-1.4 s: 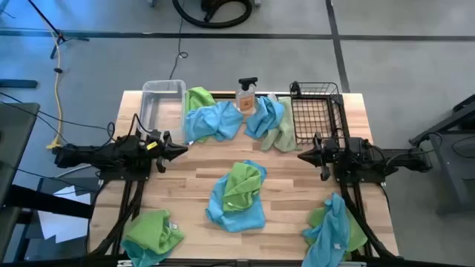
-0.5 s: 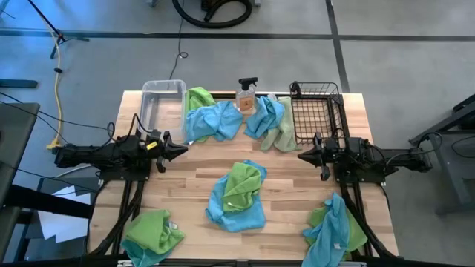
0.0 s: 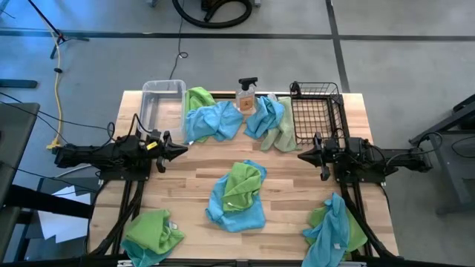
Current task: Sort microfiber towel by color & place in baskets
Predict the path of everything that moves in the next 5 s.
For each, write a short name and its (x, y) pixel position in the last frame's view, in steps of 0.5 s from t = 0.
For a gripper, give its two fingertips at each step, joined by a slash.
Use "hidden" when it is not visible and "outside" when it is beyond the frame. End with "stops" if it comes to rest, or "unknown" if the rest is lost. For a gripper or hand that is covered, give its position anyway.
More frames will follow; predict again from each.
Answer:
robot's right gripper: (298, 157)/(298, 156) (298, 157)/(298, 156) (298, 157)/(298, 156) (298, 157)/(298, 156) (300, 152)/(300, 152) (310, 128)/(310, 128) (274, 128)/(276, 124) (244, 160)/(248, 153) (244, 177)/(245, 168) stops

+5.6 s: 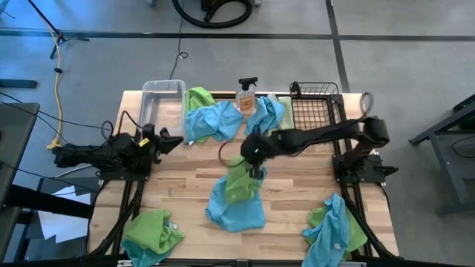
green microfiber towel: (242, 179) (256, 148) (273, 152) (251, 152) (239, 155) (233, 161) (238, 162) (237, 160) (231, 157) (216, 150) (204, 144)
robot's left gripper: (184, 139)/(184, 139) (190, 127)/(191, 132) (218, 125)/(219, 135) (227, 133)/(227, 143) (229, 136)/(228, 148) (229, 140)/(227, 154) (236, 144)/(233, 158) (235, 150)/(235, 151) (232, 147)/(232, 147) (216, 139)/(216, 139) (199, 134)/(199, 134)
robot's right gripper: (245, 159)/(245, 159) (261, 134)/(261, 134) (278, 141)/(278, 141) (260, 139)/(260, 139) (240, 144)/(240, 144) (234, 145)/(234, 145) (234, 143)/(234, 143) (234, 143)/(234, 143) (237, 140)/(237, 135) (254, 140)/(255, 126) (261, 142)/(262, 128)

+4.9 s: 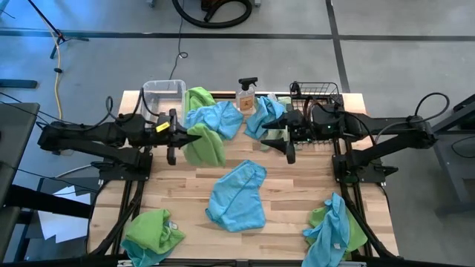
green microfiber towel: (204, 146) (201, 133) (157, 92) (160, 98) (161, 105) (163, 112) (162, 114) (162, 115) stops
robot's left gripper: (200, 135)/(200, 135) (195, 118)/(195, 118) (152, 74)/(152, 74) (155, 73)/(155, 73) (164, 86)/(164, 86) (166, 104)/(166, 104) (165, 110)/(165, 110) (166, 113)/(166, 113) (165, 121)/(165, 121) (168, 118)/(168, 118) (167, 112)/(168, 121)
robot's right gripper: (261, 142)/(262, 128) (261, 133)/(264, 119) (262, 126)/(267, 112) (262, 123)/(267, 110) (262, 123)/(267, 110) (262, 125)/(267, 111) (262, 125)/(267, 113) stops

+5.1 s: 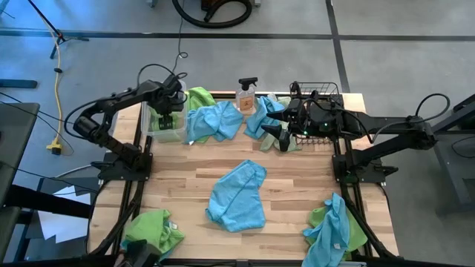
robot's left gripper: (166, 110)/(168, 121) (167, 100)/(169, 111) (163, 77)/(170, 88) (185, 80)/(191, 90) (209, 118)/(209, 132) (210, 125)/(210, 142) (220, 145)/(220, 159) (227, 165)/(226, 179) (225, 174)/(228, 187) (224, 177)/(227, 189) (228, 185)/(228, 186)
robot's right gripper: (261, 126)/(266, 116) (261, 127)/(266, 115) (261, 126)/(265, 114) (261, 121)/(266, 108) (261, 121)/(266, 109) (259, 124)/(263, 111) (259, 124)/(262, 112) (259, 125)/(263, 114) (262, 140)/(264, 127) stops

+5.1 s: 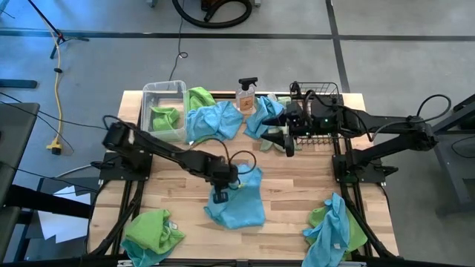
blue microfiber towel: (237, 199) (235, 161) (232, 148) (230, 146) (230, 147) (230, 146) (235, 145) (267, 138) (302, 129) (312, 114) (320, 102)
robot's left gripper: (228, 184)/(228, 185) (221, 157)/(221, 157) (221, 141)/(221, 141) (223, 138)/(223, 138) (223, 137)/(223, 137) (225, 136)/(225, 136) (221, 136)/(222, 144) (200, 127)/(204, 139) (202, 125)/(205, 137) (201, 122)/(205, 133) (199, 112)/(205, 124)
robot's right gripper: (261, 136)/(262, 124) (259, 135)/(259, 123) (243, 145)/(243, 130) (230, 143)/(233, 128) (227, 144)/(229, 130) (226, 139)/(226, 136) (233, 138)/(233, 137) (268, 130)/(268, 130) (310, 120)/(310, 120) (322, 111)/(322, 111) (326, 90)/(326, 90)

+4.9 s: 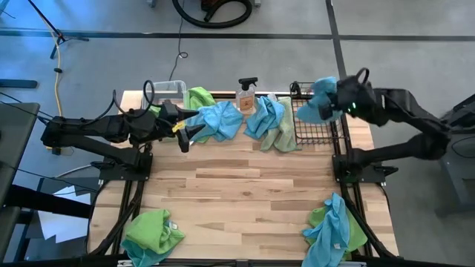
blue microfiber towel: (320, 102) (319, 107) (319, 113) (319, 117) (318, 121) stops
robot's left gripper: (199, 113)/(205, 124) (195, 106)/(201, 119) (190, 103)/(197, 116) (190, 101)/(196, 114) (187, 98)/(195, 111) (187, 98)/(195, 111) (187, 97)/(194, 110) (187, 97)/(194, 110) (187, 99)/(195, 111) (194, 109)/(198, 122) (197, 119)/(197, 132)
robot's right gripper: (328, 93)/(328, 93) (321, 80)/(322, 80) (318, 101)/(318, 101) (312, 111)/(312, 111) (313, 119)/(313, 119) (311, 121)/(311, 119) (311, 123)/(312, 113) (305, 110)/(309, 100) (279, 95)/(283, 84) (249, 122)/(249, 107) (240, 136)/(243, 120)

